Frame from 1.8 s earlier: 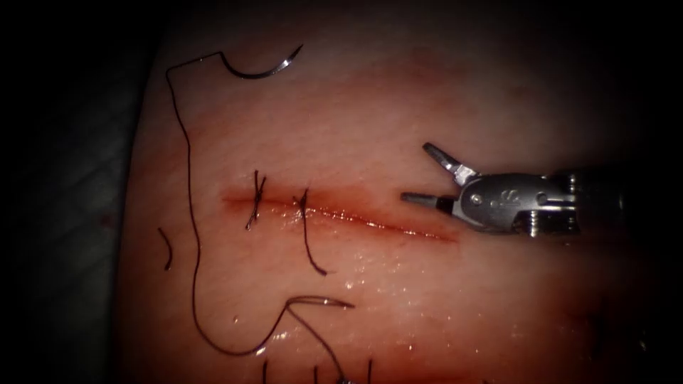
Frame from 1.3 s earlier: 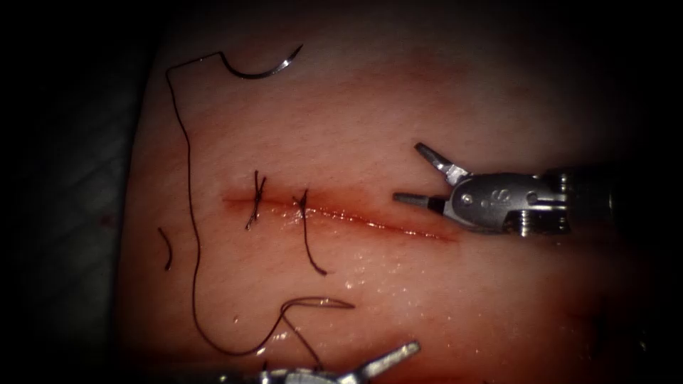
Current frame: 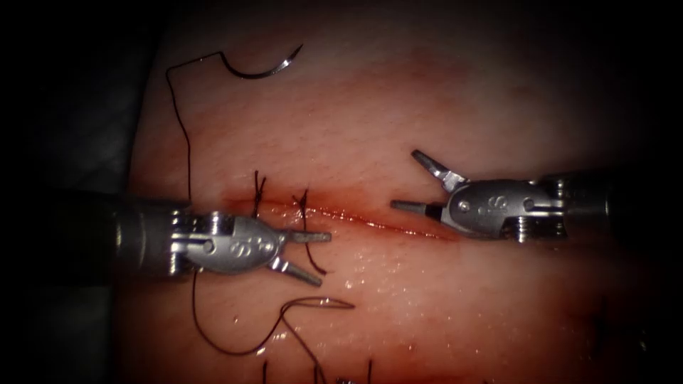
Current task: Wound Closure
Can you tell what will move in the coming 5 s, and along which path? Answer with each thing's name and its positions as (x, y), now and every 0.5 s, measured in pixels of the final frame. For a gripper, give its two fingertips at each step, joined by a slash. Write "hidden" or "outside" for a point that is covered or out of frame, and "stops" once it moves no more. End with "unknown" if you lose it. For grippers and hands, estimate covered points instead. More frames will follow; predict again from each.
short black suture tail: (313, 260) (313, 260) (302, 257) (274, 245) (287, 246) (252, 268) (206, 295) (160, 322) (147, 324) (142, 319) (138, 315)
left gripper: (330, 237)/(321, 283) (334, 256)/(328, 280) (325, 260)/(322, 268) (298, 243)/(296, 252) (308, 243)/(306, 252) (270, 267)/(269, 275) (220, 296)/(219, 305) (169, 326)/(169, 334) (150, 316)/(150, 350) (138, 297)/(140, 363) (128, 277)/(131, 371)
right gripper: (413, 153)/(391, 204) (412, 157)/(390, 208) (396, 167)/(376, 219) (328, 193)/(315, 247) (278, 192)/(270, 242) (292, 193)/(283, 243) (322, 193)/(311, 245) (353, 194)/(338, 247) (361, 196)/(346, 249) (364, 199)/(349, 251) (366, 200)/(351, 253)

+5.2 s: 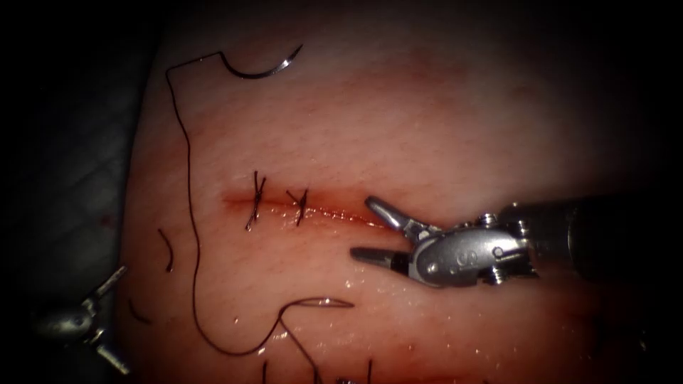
curved suture needle: (263, 69) (263, 69) (263, 69) (263, 69) (263, 69) (263, 70) (264, 72) (283, 96) (314, 131) (321, 183) (322, 215)
long black suture thread: (233, 255) (233, 255) (233, 255) (233, 255) (233, 255) (233, 255) (233, 255) (235, 252) (243, 247) (249, 252) (251, 256)
left gripper: (125, 268)/(128, 372) (155, 185)/(165, 288) (234, 77)/(268, 163) (271, 27)/(315, 100) (269, 26)/(309, 86) (281, 43)/(308, 90) (294, 67)/(303, 88) (320, 107)/(320, 118) (360, 158)/(357, 176) (368, 229)/(364, 247) (364, 271)/(359, 289)
right gripper: (366, 199)/(351, 253) (378, 162)/(359, 220) (418, 172)/(404, 231) (450, 171)/(432, 230) (453, 173)/(434, 232) (445, 176)/(427, 233) (444, 177)/(426, 233) (449, 177)/(432, 235) (465, 186)/(452, 241) (448, 183)/(443, 226) (402, 189)/(404, 222)

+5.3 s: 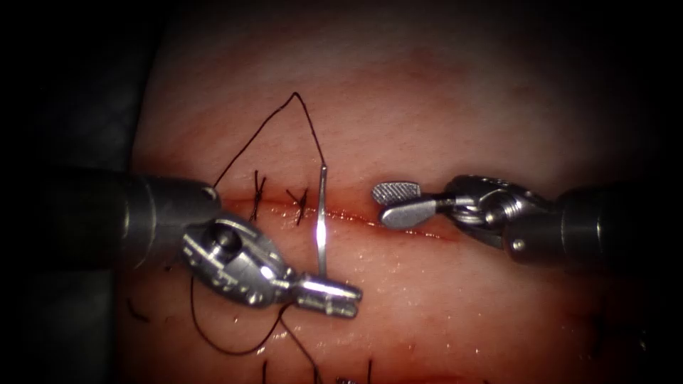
curved suture needle: (322, 235) (324, 239) (328, 251) (337, 251) (343, 232) (349, 213) (356, 196) (364, 183) (372, 170) (353, 159) (353, 158)
long black suture thread: (252, 259) (252, 260) (253, 263) (256, 262) (263, 252) (270, 242) (277, 233) (281, 230) (285, 227) (277, 231) (274, 238)
left gripper: (361, 295)/(355, 314) (362, 297)/(357, 315) (366, 307)/(361, 324) (372, 309)/(366, 326) (359, 291)/(354, 310) (346, 273)/(342, 293) (337, 256)/(335, 276) (344, 244)/(342, 257) (350, 231)/(350, 239) (344, 224)/(344, 231) (343, 227)/(343, 235)
right gripper: (374, 193)/(381, 219) (337, 211)/(341, 239) (322, 217)/(322, 243) (312, 216)/(315, 238) (321, 197)/(322, 215) (329, 177)/(329, 191) (339, 158)/(336, 168) (353, 140)/(347, 151) (367, 122)/(359, 134) (348, 114)/(341, 129) (343, 116)/(335, 132)

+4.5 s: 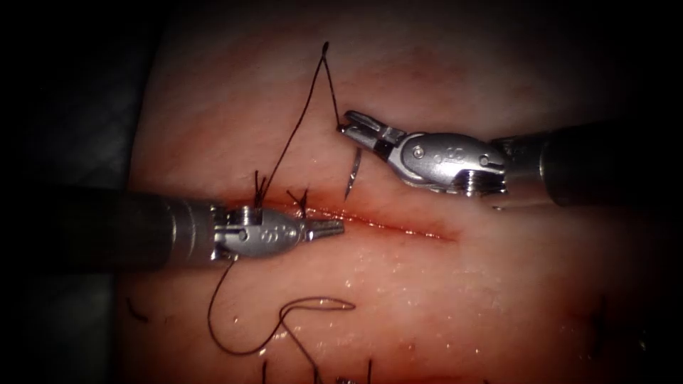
curved suture needle: (353, 159) (353, 158) (353, 165) (351, 180) (344, 212) (343, 221) (349, 211) (355, 198) (356, 190) (347, 192) (345, 201)
long black suture thread: (277, 231) (274, 238) (274, 243) (272, 255) (272, 271) (274, 274) (276, 267) (279, 258) (278, 242) (273, 234) (270, 237)
left gripper: (344, 224)/(344, 231) (343, 227)/(343, 235) (340, 233)/(340, 241) (329, 242)/(329, 251) (315, 250)/(315, 258) (314, 247)/(314, 254) (328, 245)/(328, 252) (345, 244)/(345, 252) (346, 249)/(345, 257) (335, 252)/(333, 259) (331, 253)/(329, 260)
right gripper: (348, 114)/(341, 129) (343, 116)/(335, 132) (343, 124)/(336, 139) (338, 142)/(332, 156) (332, 183)/(326, 197) (333, 197)/(327, 211) (339, 184)/(334, 198) (345, 166)/(342, 181) (344, 145)/(342, 159) (333, 144)/(330, 156) (324, 151)/(322, 163)

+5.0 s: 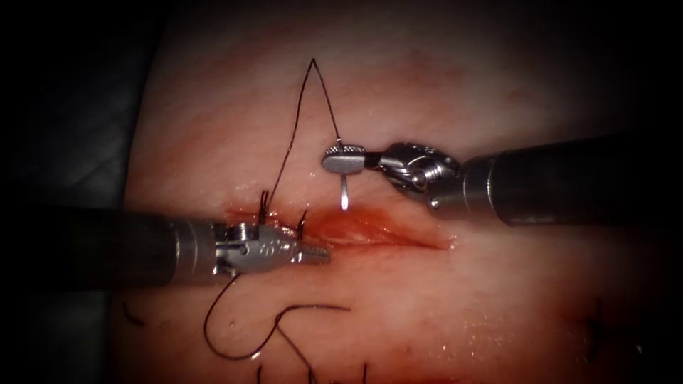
curved suture needle: (345, 201) (344, 224) (334, 214) (336, 216) (337, 217) (339, 219) (339, 224) (340, 228) (341, 229) stops
left gripper: (331, 253)/(329, 260) (330, 253)/(328, 260) (328, 253)/(326, 260) (327, 252)/(325, 259) (326, 251)/(324, 259) (324, 249)/(322, 257) (321, 245)/(319, 253) (317, 241)/(317, 250) (316, 239)/(314, 258) (331, 233)/(320, 280) (349, 227)/(336, 282)
right gripper: (324, 151)/(322, 163) (323, 192)/(321, 201) (329, 194)/(327, 199) (333, 178)/(322, 198) (338, 162)/(318, 196) (338, 155)/(316, 195) (333, 159)/(316, 194) (328, 164)/(316, 193) (343, 155)/(336, 179) (366, 149)/(360, 172) (370, 159)/(364, 183)

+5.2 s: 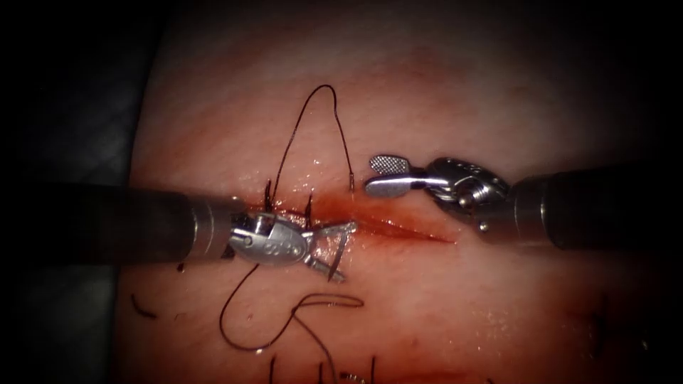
curved suture needle: (347, 225) (345, 224) (341, 246) (345, 274) (341, 158) (337, 115) (337, 174) (342, 208) (344, 215) stops
long black suture thread: (285, 240) (283, 238) (281, 251) (279, 260) (297, 246) (308, 239) stops
left gripper: (355, 226)/(345, 279) (352, 243)/(350, 260) (349, 249)/(346, 262) (351, 283)/(346, 298) (349, 188)/(345, 208) (348, 159)/(345, 180) (351, 220)/(349, 238) (358, 252)/(355, 268) (360, 259)/(358, 275) (361, 260)/(359, 276) (362, 265)/(361, 280)
right gripper: (370, 162)/(365, 188) (383, 170)/(378, 188) (382, 177)/(378, 197) (382, 186)/(378, 204) (389, 186)/(385, 204) (399, 187)/(395, 205) (398, 191)/(394, 208) (371, 196)/(367, 212) (344, 194)/(338, 210) (331, 208)/(327, 220) (326, 215)/(322, 225)

